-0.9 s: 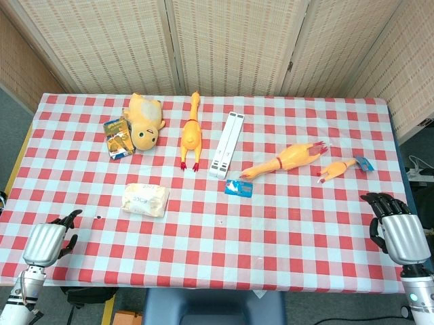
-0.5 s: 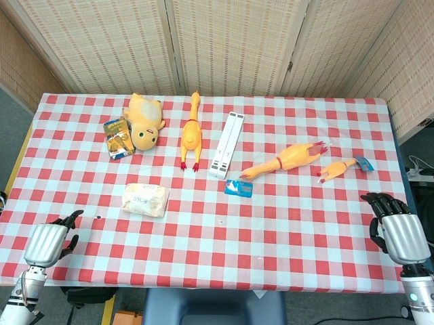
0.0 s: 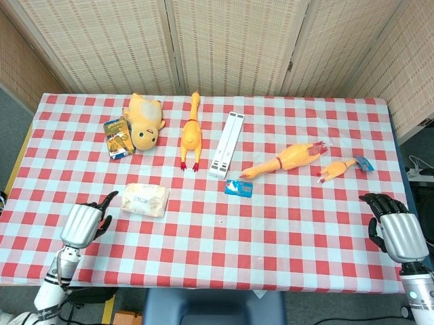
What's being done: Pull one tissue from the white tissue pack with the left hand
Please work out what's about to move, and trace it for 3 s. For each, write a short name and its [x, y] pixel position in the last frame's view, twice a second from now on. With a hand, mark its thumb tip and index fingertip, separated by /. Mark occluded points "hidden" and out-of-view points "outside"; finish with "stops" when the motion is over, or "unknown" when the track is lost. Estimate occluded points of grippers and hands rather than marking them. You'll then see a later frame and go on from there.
white tissue: hidden hidden hidden [128, 190] [91, 194] [76, 209] [79, 221]
left robot hand: [111, 217]/[117, 192] [133, 211]/[140, 190] [133, 202]/[135, 187] [116, 192]/[116, 182] [65, 191]/[63, 181] [56, 206]/[54, 197] [65, 216]/[66, 201]

